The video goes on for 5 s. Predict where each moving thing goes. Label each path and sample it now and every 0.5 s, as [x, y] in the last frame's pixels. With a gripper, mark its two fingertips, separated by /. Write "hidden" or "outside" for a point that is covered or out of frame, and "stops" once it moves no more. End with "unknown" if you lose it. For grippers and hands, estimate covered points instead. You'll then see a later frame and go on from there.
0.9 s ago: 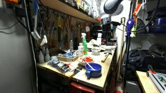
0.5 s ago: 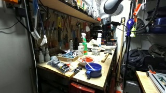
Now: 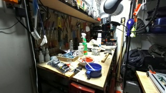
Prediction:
white plastic bottle: [81, 50] [81, 50] [81, 50] [81, 50] [81, 50] [81, 50] [87, 47] [93, 44] [102, 42] [106, 38] [108, 40]
gripper: [109, 43]/[105, 44] [99, 40]/[94, 39] [95, 39]/[90, 39] [88, 44]/[84, 45] [85, 47]/[81, 49] [83, 48]/[79, 50] [82, 49]/[79, 50] [93, 41]/[91, 41] [103, 40]/[100, 39] [107, 36]/[104, 36] [110, 38]/[107, 39]

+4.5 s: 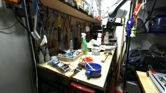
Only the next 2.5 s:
white plastic bottle: [107, 38] [108, 40] [109, 42] [108, 44] [108, 45] [108, 45]
gripper: [108, 36]/[105, 36] [110, 39]/[107, 39] [111, 40]/[107, 41] [110, 41]/[106, 42] [110, 44]/[106, 44] [110, 41]/[104, 42]

